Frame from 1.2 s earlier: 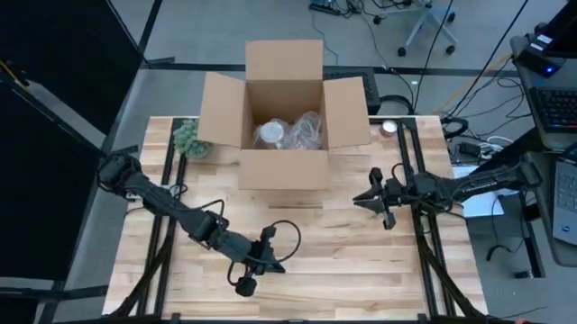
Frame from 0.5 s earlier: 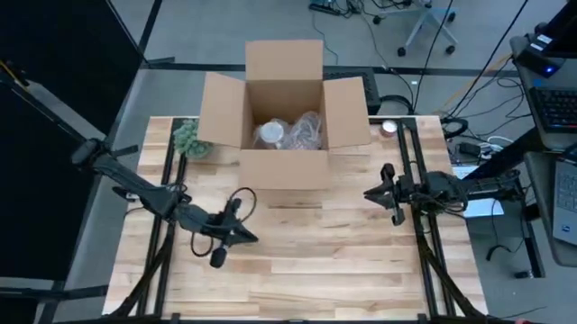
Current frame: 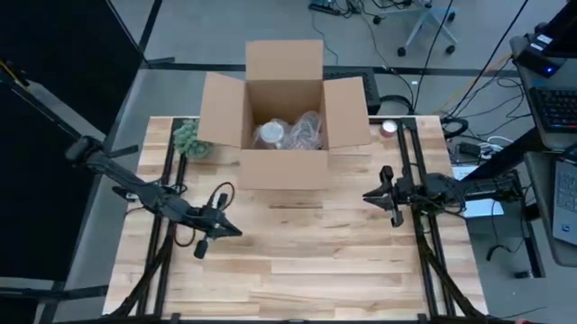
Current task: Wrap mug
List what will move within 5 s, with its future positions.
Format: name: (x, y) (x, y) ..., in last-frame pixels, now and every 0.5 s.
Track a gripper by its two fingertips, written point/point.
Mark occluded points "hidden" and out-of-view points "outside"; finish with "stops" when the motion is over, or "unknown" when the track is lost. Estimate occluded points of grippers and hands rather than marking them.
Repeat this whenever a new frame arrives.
left gripper: (243, 233)/(242, 235) (225, 236)/(224, 238) (221, 231)/(220, 232) (223, 220)/(223, 222) (219, 217)/(219, 219) (221, 214)/(220, 216) (222, 212)/(221, 214) (223, 211)/(222, 213) (223, 210)/(223, 212) stops

